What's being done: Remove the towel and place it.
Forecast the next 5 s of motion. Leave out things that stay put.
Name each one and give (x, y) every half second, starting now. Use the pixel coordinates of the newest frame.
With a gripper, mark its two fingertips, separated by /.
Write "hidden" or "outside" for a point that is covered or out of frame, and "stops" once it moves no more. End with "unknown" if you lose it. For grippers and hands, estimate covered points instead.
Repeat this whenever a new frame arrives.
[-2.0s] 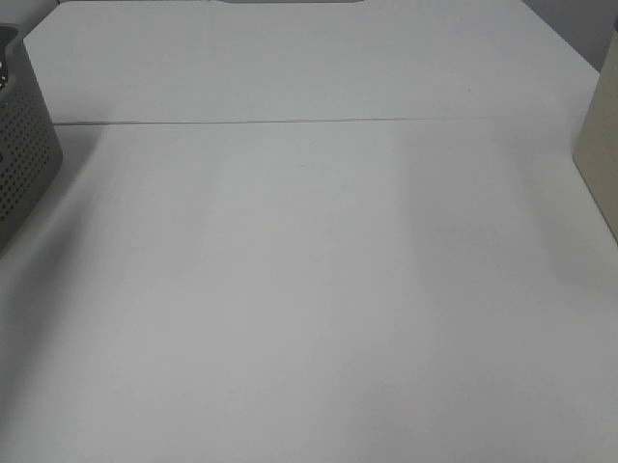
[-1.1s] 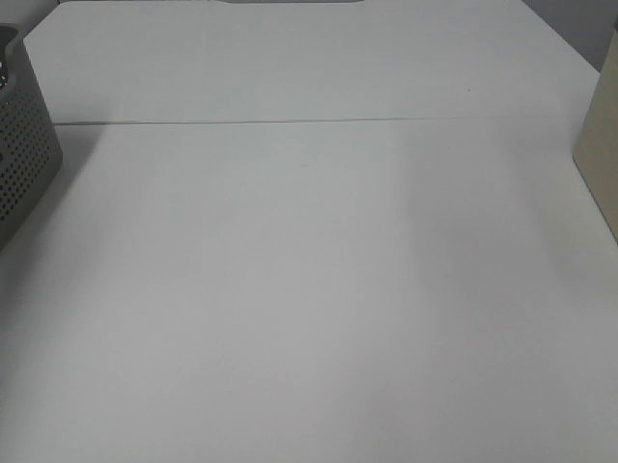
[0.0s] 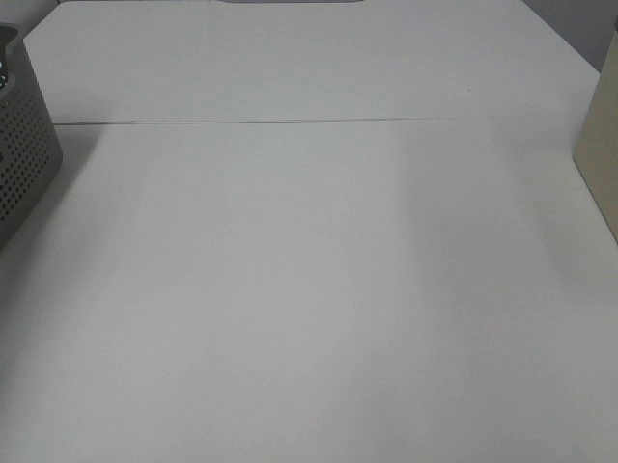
dark navy towel: hidden hidden hidden hidden hidden hidden (116, 63) (104, 72) (112, 77) (120, 81) (127, 85)
right gripper: outside outside outside outside outside outside (469, 202)/(510, 162) (351, 178)/(380, 156) (290, 172)/(313, 153) (228, 166)/(245, 151) (193, 160)/(203, 150)

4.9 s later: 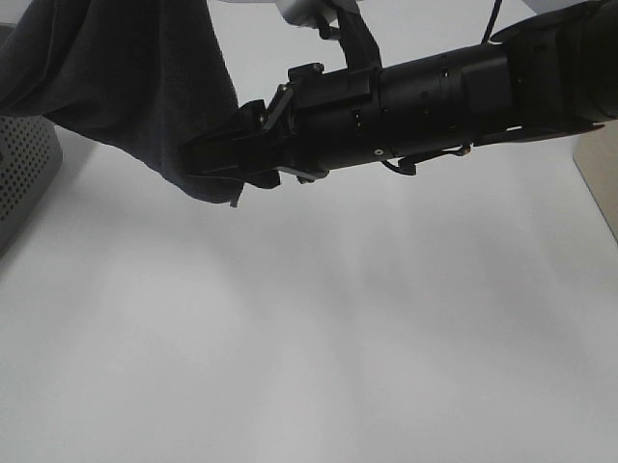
dark navy towel: (126, 85) (134, 84) (154, 76) (187, 56) (275, 85) (356, 124) (345, 143) (312, 122) (281, 111) (276, 83) (324, 71)
right gripper: (183, 161)/(195, 150) (220, 156)/(226, 148) (269, 127)/(273, 120) (344, 65)/(347, 59) outside outside outside outside outside outside outside

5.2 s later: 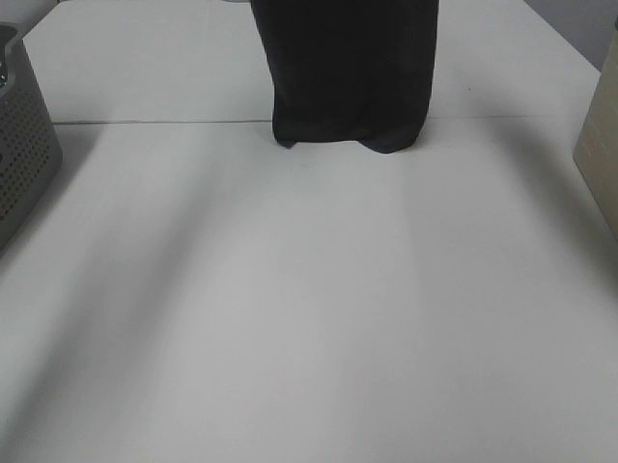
dark navy towel: (349, 68) (343, 69) (315, 69) (296, 75) (298, 74) (295, 76) (300, 76) (306, 73) (314, 84) (302, 93) (307, 172)

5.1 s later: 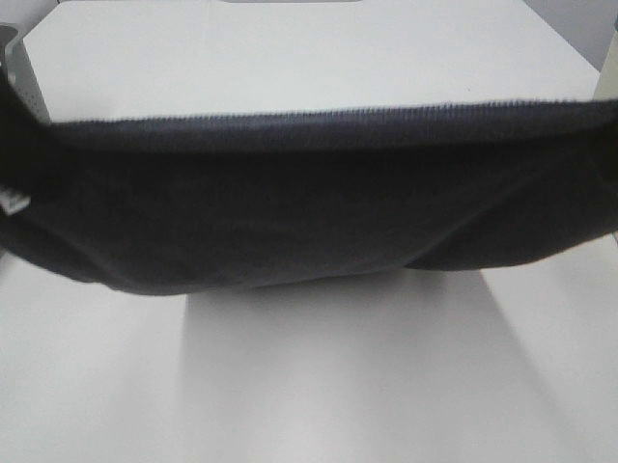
dark navy towel: (309, 198) (323, 322) (316, 341) stops
left gripper: (66, 176)/(71, 164) (52, 455)/(60, 446) outside outside outside outside outside outside (145, 277)/(226, 288) (145, 251)/(216, 255) (144, 208)/(199, 198)
right gripper: (597, 147)/(603, 158) outside outside outside outside outside outside outside (451, 293)/(512, 306) (448, 255)/(502, 269) (443, 192)/(484, 209)

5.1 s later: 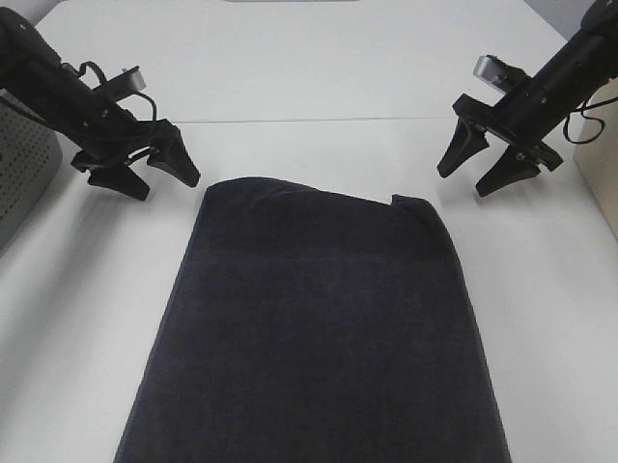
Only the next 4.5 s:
dark navy towel: (316, 341) (316, 341) (316, 341) (316, 341) (316, 341) (318, 335) (323, 317) (328, 299) (331, 290) (331, 304)
left gripper: (144, 197)/(195, 183) (168, 196)/(213, 177) (182, 197)/(227, 179) (235, 197)/(284, 187) (250, 205)/(266, 201) (248, 196)/(255, 193) (247, 147)/(253, 144) (246, 99)/(251, 95) (247, 75)/(252, 70) (252, 108)/(257, 103)
right gripper: (441, 175)/(480, 193) (427, 190)/(461, 211) (420, 193)/(455, 213) (383, 214)/(418, 217) (395, 222)/(408, 224) (394, 205)/(401, 207) (395, 152)/(400, 156) (395, 99)/(400, 104) (394, 79)/(398, 85) (393, 110)/(397, 116)

